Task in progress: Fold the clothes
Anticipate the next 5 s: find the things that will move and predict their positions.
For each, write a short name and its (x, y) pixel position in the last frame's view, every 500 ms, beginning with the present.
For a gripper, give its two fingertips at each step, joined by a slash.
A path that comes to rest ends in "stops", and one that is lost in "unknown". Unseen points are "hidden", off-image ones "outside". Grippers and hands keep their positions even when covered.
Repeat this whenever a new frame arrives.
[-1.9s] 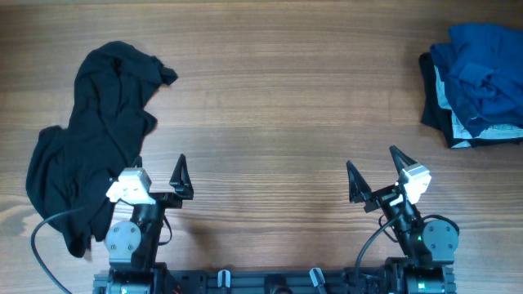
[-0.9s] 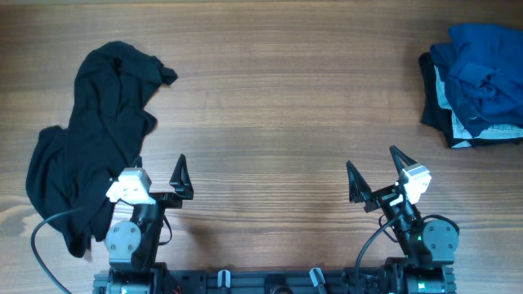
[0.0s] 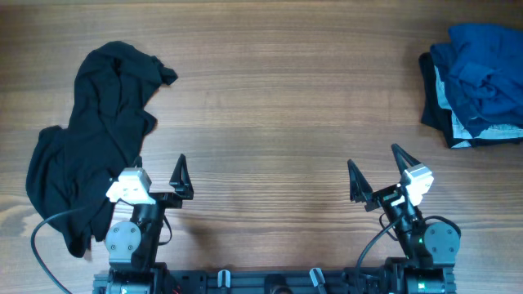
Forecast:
black t-shirt with white logo: (96, 140) (96, 140) (96, 140) (96, 140) (96, 140) (96, 140) (96, 140) (96, 140) (96, 140) (96, 139) (100, 128)
robot's left gripper: (141, 156)/(181, 155) (151, 156)/(188, 157) (143, 143)/(183, 139) (136, 106)/(180, 98) (145, 110)/(185, 103) (92, 142)/(123, 119) (101, 185)/(122, 160) (95, 186)/(115, 162) (103, 192)/(119, 174) (108, 184)/(111, 181) (93, 149)/(93, 149)
robot's right gripper: (352, 160)/(392, 145) (353, 160)/(391, 143) (354, 138)/(392, 125) (344, 93)/(378, 87) (328, 87)/(355, 84) (325, 88)/(353, 86) (325, 88)/(354, 86) stops

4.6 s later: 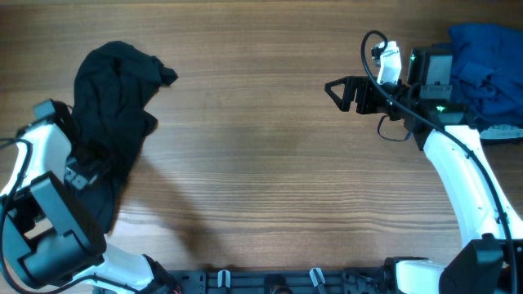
black t-shirt with white logo: (96, 139) (101, 126) (111, 88) (148, 84) (184, 79) (221, 75) (208, 70) (202, 64) (191, 55) (212, 69) (249, 86)
robot's left gripper: (107, 180)/(109, 177) (96, 142)/(96, 142) (114, 51)/(115, 51) outside outside outside outside outside outside outside outside
robot's right gripper: (327, 86)/(357, 85) (327, 86)/(357, 85) (328, 86)/(356, 85) (321, 80)/(343, 78) (331, 81)/(345, 72) (318, 84)/(333, 78) (276, 115)/(296, 109) (267, 142)/(290, 131) (261, 141)/(283, 128) (316, 89)/(338, 92) (374, 75)/(390, 85)

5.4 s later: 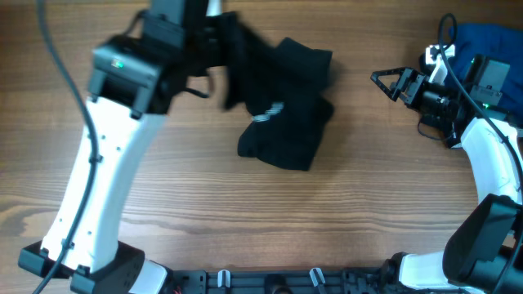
black t-shirt with white logo: (283, 100) (222, 119) (222, 119) (222, 119) (222, 119) (222, 119) (222, 114) (217, 87) (205, 69) (212, 67) (223, 70)
robot's left gripper: (227, 34)/(227, 34) (133, 72)/(163, 63) (185, 48)/(218, 51) (206, 73)/(232, 78) (208, 87)/(231, 92) (213, 90)/(213, 90) (192, 42)/(192, 42) outside outside outside outside
robot's right gripper: (373, 76)/(391, 85) (373, 77)/(390, 86) (371, 80)/(389, 88) (365, 83)/(384, 91) (365, 83)/(385, 91) (366, 82)/(385, 90) (361, 83)/(381, 90) (335, 87)/(356, 90) (313, 87)/(335, 88) (312, 84)/(335, 87) (295, 97)/(314, 98)

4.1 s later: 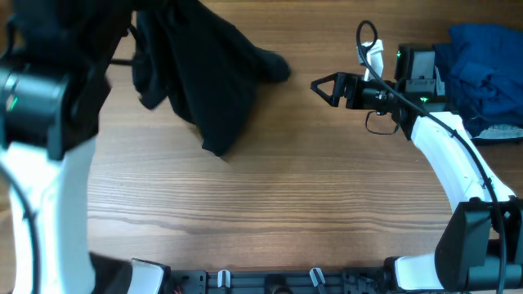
black t-shirt with white logo: (203, 65) (214, 68) (225, 70) (228, 76) (201, 94) (173, 113) (170, 117) (172, 117) (174, 117) (174, 117) (183, 105)
robot's left gripper: outside outside outside outside (84, 50)/(84, 50) (46, 60)/(46, 60) (63, 58)/(63, 58) (83, 51)/(84, 51) stops
robot's right gripper: (313, 85)/(336, 87) (311, 86)/(332, 89) (295, 96)/(314, 98) (339, 80)/(353, 87) (316, 85)/(333, 89) (268, 93)/(290, 93) (235, 89)/(259, 88) (213, 82)/(234, 85) (217, 88)/(236, 93) (215, 95)/(222, 97) (235, 98)/(235, 98)

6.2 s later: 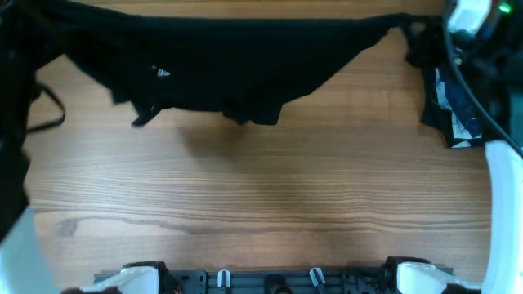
black t-shirt with white logo: (221, 59) (228, 73) (235, 86) (223, 88) (263, 50) (259, 11) (255, 37) (258, 58) (262, 74) (266, 91) (268, 104)
robot's left gripper: outside outside outside outside outside outside outside (154, 40)/(154, 40) (166, 79)/(166, 79) (177, 110)/(177, 110) (164, 134)/(164, 134)
robot's right gripper: (404, 19)/(405, 19) (434, 27)/(434, 27) (454, 22)/(455, 22) (458, 16)/(458, 16) outside outside outside (376, 36)/(376, 36) (387, 86)/(387, 86) (392, 119)/(392, 119) (397, 155)/(397, 155)

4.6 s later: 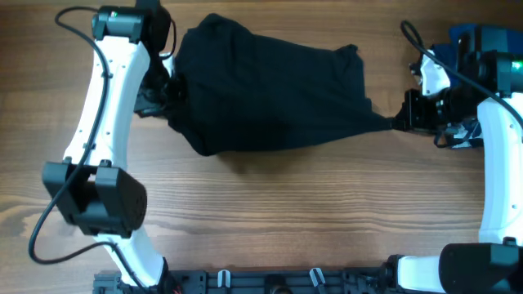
black t-shirt with white logo: (266, 94) (268, 106) (268, 105) (268, 98) stops
robot's left gripper: (174, 119)/(174, 119) (165, 137)/(165, 137) (170, 121)/(170, 121) (173, 97)/(173, 96) (175, 85)/(175, 85) (180, 86)/(180, 86) (162, 85)/(193, 77) (151, 44)/(192, 36) (161, 8)/(200, 1) (194, 7)/(227, 7) (205, 25)/(233, 29)
robot's right gripper: (394, 124)/(394, 124) (396, 162)/(396, 162) (393, 155)/(393, 155) (398, 124)/(399, 124) (392, 114)/(393, 114) (381, 113)/(381, 113) (366, 104)/(396, 116) (378, 56)/(415, 67) (367, 33)/(405, 39) (350, 47)/(386, 52) (350, 47)/(386, 52)

